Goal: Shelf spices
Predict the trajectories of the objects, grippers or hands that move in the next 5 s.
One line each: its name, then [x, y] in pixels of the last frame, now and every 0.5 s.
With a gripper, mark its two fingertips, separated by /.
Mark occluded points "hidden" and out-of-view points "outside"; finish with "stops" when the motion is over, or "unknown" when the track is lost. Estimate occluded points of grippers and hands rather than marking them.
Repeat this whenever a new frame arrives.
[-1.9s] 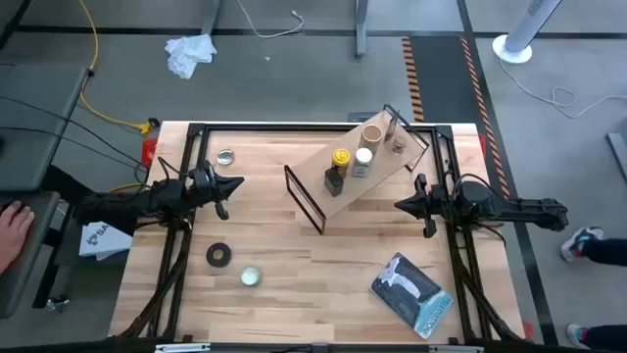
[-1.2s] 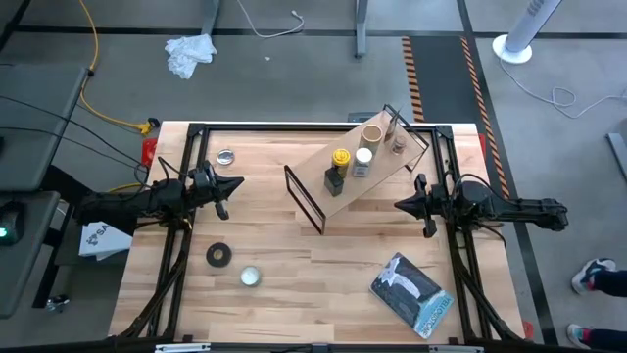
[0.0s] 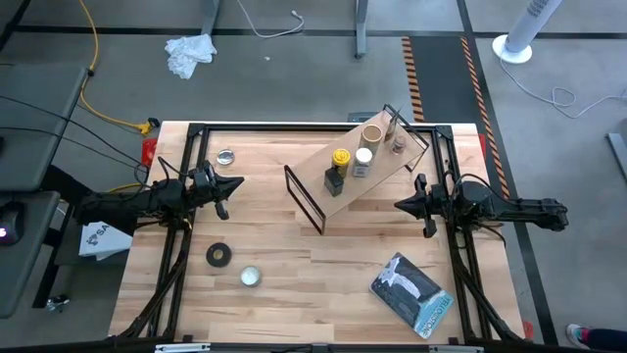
robot's left gripper: [244, 180]/[244, 180] [244, 180]/[244, 180] [244, 180]/[244, 180] [244, 180]/[244, 180] [235, 170]/[235, 170] [262, 179]/[262, 179] [287, 188]/[287, 188] [282, 182]/[282, 182] [282, 185]/[282, 185] [282, 182]/[282, 182] [289, 186]/[289, 186]
robot's right gripper: [393, 205]/[393, 205] [393, 205]/[393, 205] [415, 170]/[415, 170] [411, 160]/[411, 160] [402, 125]/[402, 125] [411, 113]/[411, 113] [431, 132]/[431, 132] [422, 142]/[422, 142] [433, 129]/[433, 129] [428, 131]/[428, 131] [418, 146]/[418, 146]

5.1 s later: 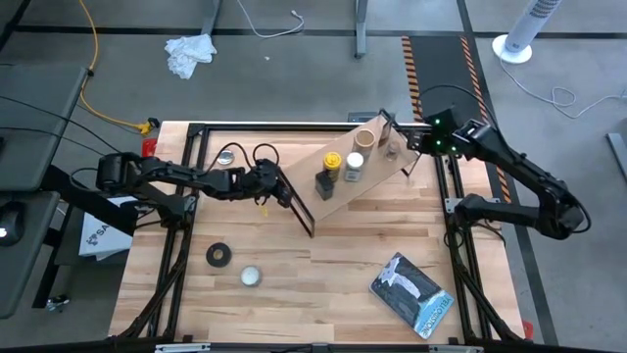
wooden shelf with black metal frame: [348, 170] [340, 171] [336, 171] stops
brown spice packet: [385, 134] [385, 141] [383, 148] [382, 152] [381, 154] [381, 154] [381, 154] [381, 154] [381, 154] [382, 153] [380, 174]
small clear shaker: [392, 151] [389, 160] [382, 169] [379, 174] stops
brown paper cup: [363, 143] [360, 147] [353, 150] stops
white-lidded spice jar: [354, 167] [344, 168] [333, 168] stops
yellow-lidded spice jar: [332, 166] [323, 163] [313, 160] [310, 159] stops
small black container: [324, 184] [312, 178] [301, 174] [295, 170] stops
robot's left gripper: [288, 184]/[288, 184] [279, 171]/[279, 171] [264, 159]/[264, 159] [258, 152]/[258, 152] [249, 154]/[249, 154] [255, 146]/[256, 148] [266, 117]/[272, 135] [269, 115]/[277, 138] [261, 124]/[271, 145] [258, 127]/[270, 146] [255, 118]/[267, 139]
robot's right gripper: [417, 149]/[417, 149] [415, 163]/[415, 163] [406, 175]/[406, 175] [401, 182]/[401, 182] [410, 182]/[410, 182] [416, 167]/[416, 167] [400, 139]/[402, 136] [381, 145]/[389, 126] [384, 158]/[385, 139] [384, 153]/[384, 146] [393, 151]/[393, 151]

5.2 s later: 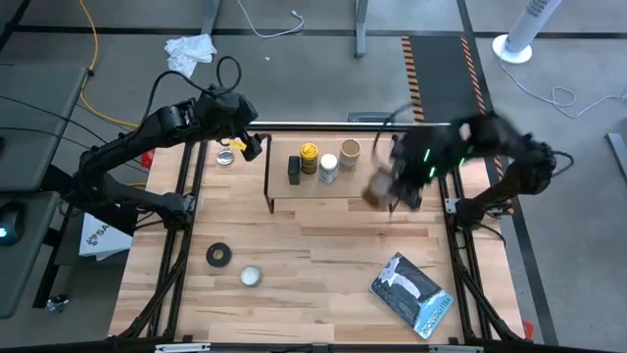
brown spice packet: [377, 189] [409, 248] [416, 236] [417, 235] [417, 234] [417, 234] [417, 234] [417, 234] [417, 234] hidden hidden
robot's right gripper: [390, 192]/[391, 192] [419, 252]/[419, 252] [423, 238]/[423, 237] [418, 239]/[424, 233] [428, 230]/[436, 222] [378, 200]/[388, 190] [370, 179]/[380, 166] [368, 186]/[377, 172] [364, 181]/[370, 172] [372, 233]/[376, 221] [382, 244]/[389, 236]

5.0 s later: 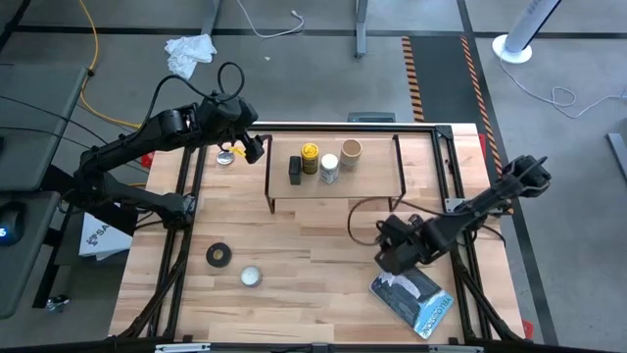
robot's right gripper: [382, 244]/[389, 236] [389, 237]/[397, 231] [386, 247]/[400, 236] [372, 211]/[387, 197] [350, 140]/[365, 126] [341, 151]/[354, 135] [350, 147]/[363, 129] [344, 147]/[357, 130] [339, 148]/[351, 132] [347, 144]/[362, 129] [348, 151]/[363, 130]

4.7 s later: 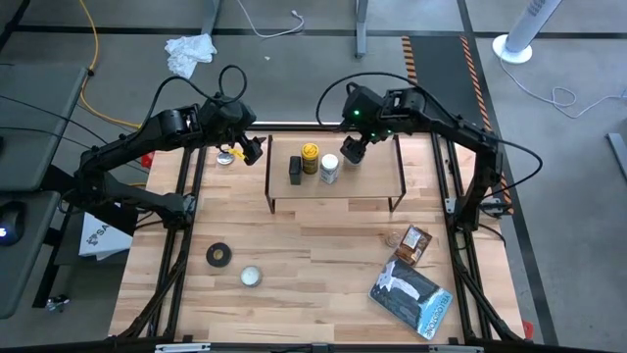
brown paper cup: [350, 153] [350, 153] [350, 153] [350, 153] [350, 153] [361, 167] hidden hidden hidden hidden [366, 249]
robot's right gripper: [347, 146]/[360, 130] [349, 152]/[363, 132] [348, 155]/[364, 137] [347, 158]/[363, 140] [350, 157]/[362, 145] [363, 164]/[372, 149] [362, 232]/[369, 213] [362, 257]/[368, 240] [358, 266]/[363, 246] [364, 256]/[368, 235] [347, 212]/[358, 194]

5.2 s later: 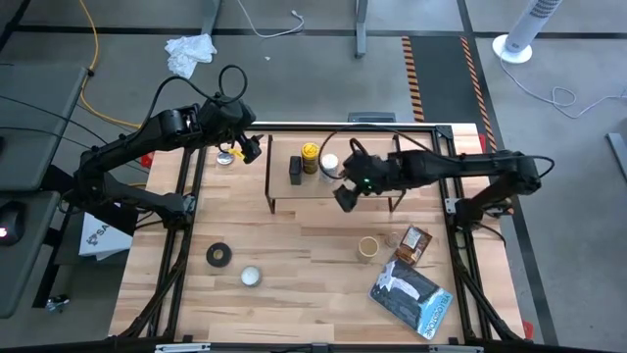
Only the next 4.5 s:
white-lidded spice jar: [329, 169] [329, 169] [341, 179] [360, 195] [377, 216] [379, 222] [380, 232] hidden [382, 235] [382, 235]
robot's left gripper: [249, 115]/[262, 135] [249, 115]/[262, 134] [250, 114]/[263, 134] [249, 114]/[262, 134] [248, 113]/[261, 132] [248, 113]/[261, 132] [248, 113]/[261, 132] [248, 112]/[261, 132] [270, 151]/[283, 167] [276, 164]/[296, 171]
robot's right gripper: [334, 193]/[348, 179] [325, 180]/[342, 167] [321, 174]/[331, 165] [358, 202]/[364, 191] [375, 223]/[384, 215] [370, 224]/[379, 219] [367, 230]/[380, 219] [372, 229]/[383, 213] [350, 172]/[365, 158] [352, 155]/[367, 141]

